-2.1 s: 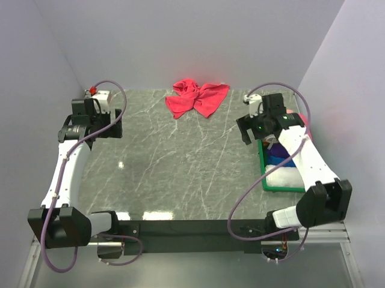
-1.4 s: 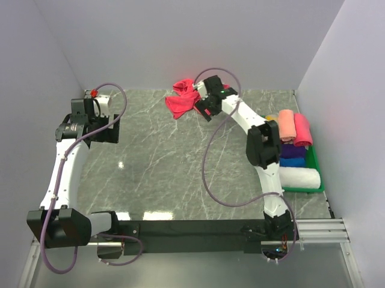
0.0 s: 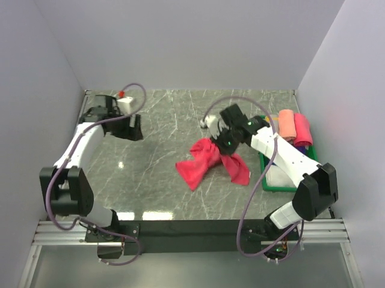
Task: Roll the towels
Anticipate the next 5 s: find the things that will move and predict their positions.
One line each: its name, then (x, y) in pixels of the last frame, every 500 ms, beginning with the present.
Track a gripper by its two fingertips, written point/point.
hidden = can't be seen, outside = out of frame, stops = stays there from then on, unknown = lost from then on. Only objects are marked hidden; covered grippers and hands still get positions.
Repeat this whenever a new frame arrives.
red towel: (212, 164) (211, 170) (202, 167) (182, 162) (179, 164) (179, 164) (179, 164) (179, 164) (179, 164) (179, 164) (181, 162)
robot's left gripper: (129, 134)/(143, 137) (173, 165)/(181, 172) (171, 169)/(171, 169) (120, 151)/(120, 151) (111, 144)/(118, 144) (113, 153)/(121, 153) (111, 158)/(123, 157) (111, 164)/(119, 163) (114, 166)/(120, 164) (118, 164)/(119, 163) (114, 154)/(114, 154)
robot's right gripper: (221, 154)/(221, 154) (231, 178)/(231, 178) (232, 178)/(232, 178) (238, 179)/(238, 179) (229, 171)/(233, 165) (235, 166)/(239, 163) (236, 166)/(240, 164) (235, 165)/(235, 165) (235, 165)/(235, 165) (235, 165)/(235, 165) (236, 155)/(236, 155)

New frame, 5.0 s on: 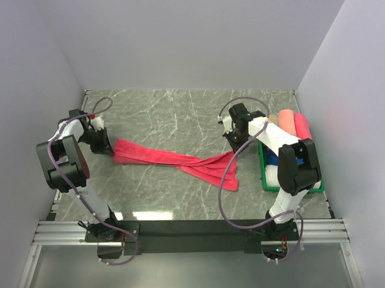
red towel: (181, 163) (186, 159) (186, 160) (186, 160) (182, 132) (176, 100) (173, 143) (173, 155) (173, 160) stops
robot's left gripper: (114, 154)/(114, 154) (112, 150)/(112, 150) (112, 154)/(116, 153) (114, 151)/(114, 151) (102, 113)/(102, 113) (102, 92)/(102, 92) (111, 165)/(111, 165) (106, 180)/(106, 180) (97, 179)/(102, 178) (102, 144)/(103, 144) (120, 145)/(120, 145)
robot's right gripper: (236, 155)/(236, 155) (238, 147)/(238, 147) (234, 149)/(234, 149) (234, 150)/(234, 150) (241, 128)/(241, 128) (250, 83)/(250, 83) (242, 158)/(242, 158) (242, 174)/(242, 174) (239, 186)/(242, 178) (229, 153)/(231, 151) (227, 148)/(227, 148)

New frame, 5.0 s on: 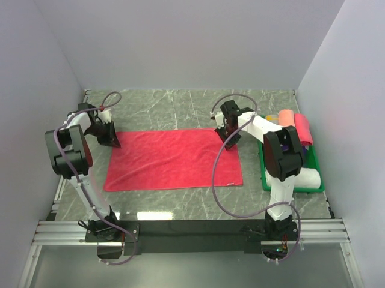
red towel: (173, 160) (170, 157) (170, 157) (170, 157) (170, 157) (170, 157) (170, 157) (170, 156) (170, 145) (169, 150) (170, 150)
robot's left gripper: (120, 146)/(120, 146) (118, 138)/(118, 137) (113, 120)/(117, 119) (110, 119)/(118, 118) (115, 123)/(121, 123) (119, 124)/(120, 124) (117, 125)/(120, 125) (118, 124)/(118, 124) (117, 114)/(117, 114) (109, 120)/(109, 120) (104, 128)/(104, 128)
robot's right gripper: (227, 149)/(227, 149) (224, 144)/(225, 143) (232, 123)/(235, 122) (229, 135)/(234, 134) (229, 135)/(231, 135) (228, 136)/(228, 136) (229, 135)/(229, 135) (229, 134)/(229, 134) (232, 119)/(232, 119) (235, 132)/(235, 132) (235, 137)/(235, 137)

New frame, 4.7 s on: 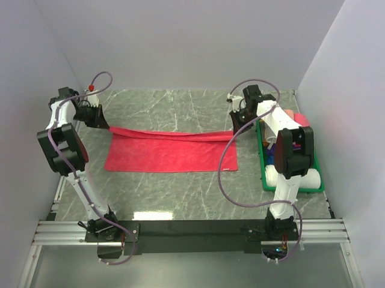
red towel: (170, 152) (170, 149) (167, 142) (167, 143) (168, 152) (170, 155) stops
robot's left gripper: (109, 127)/(109, 127) (103, 121)/(103, 121) (104, 110)/(104, 110) (105, 110)/(105, 110) (102, 135)/(102, 135) (105, 154)/(105, 154) (103, 152)/(103, 152) (103, 159)/(103, 159) (98, 164)/(101, 165) (104, 154)/(106, 155) (109, 168)/(110, 168)
robot's right gripper: (235, 135)/(235, 135) (234, 128)/(234, 128) (232, 117)/(232, 117) (232, 119)/(232, 119) (234, 137)/(234, 137) (235, 153)/(235, 153) (236, 150)/(236, 150) (235, 160)/(235, 160) (236, 164)/(239, 161) (231, 157)/(234, 155) (231, 164)/(234, 162)

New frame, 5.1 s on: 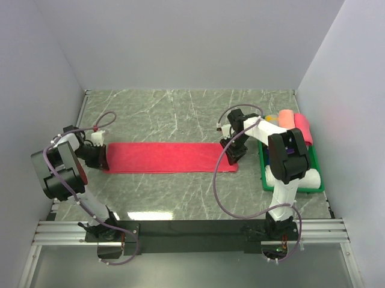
red towel: (170, 158) (168, 159) (168, 159) (170, 158) (178, 157) (175, 157) (171, 157) (170, 157) (170, 157) (170, 157) (168, 154)
robot's left gripper: (107, 169)/(108, 169) (102, 164)/(106, 164) (101, 159)/(107, 159) (99, 156)/(105, 156) (99, 153)/(105, 153) (96, 152)/(111, 151) (96, 150)/(111, 149) (97, 152)/(112, 151) (108, 155)/(121, 157) (130, 161)/(130, 161) (131, 149)/(131, 149)
robot's right gripper: (231, 164)/(235, 162) (229, 155)/(235, 153) (230, 160)/(237, 159) (227, 158)/(227, 158) (245, 146)/(245, 146) (218, 147)/(218, 147) (198, 151)/(198, 151) (192, 151)/(192, 151) (194, 147)/(198, 147) (213, 145)/(213, 145) (209, 161)/(209, 161)

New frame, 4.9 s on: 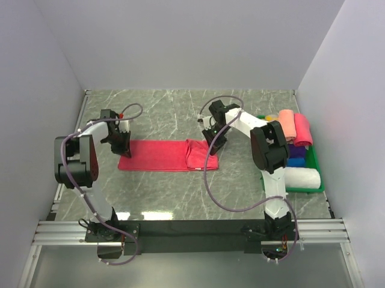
red towel: (168, 155) (165, 151) (164, 149) (165, 149) (172, 147) (175, 146) (175, 146) (175, 146) (175, 147) (175, 153) (175, 157)
robot's left gripper: (130, 156)/(130, 156) (140, 122)/(142, 122) (145, 132)/(147, 133) (149, 136)/(151, 136) (170, 127)/(173, 128) (157, 115)/(168, 120) (163, 164)/(166, 176) (171, 183)/(171, 191) (171, 187)/(171, 187) (171, 193)/(171, 193) (171, 201)/(171, 201)
robot's right gripper: (211, 155)/(211, 155) (194, 172)/(195, 172) (203, 161)/(206, 160) (200, 178)/(202, 177) (197, 193)/(199, 193) (194, 161)/(196, 160) (181, 169)/(183, 168) (181, 171)/(182, 170) (183, 176)/(184, 174) (183, 185)/(185, 184) (177, 166)/(179, 165)

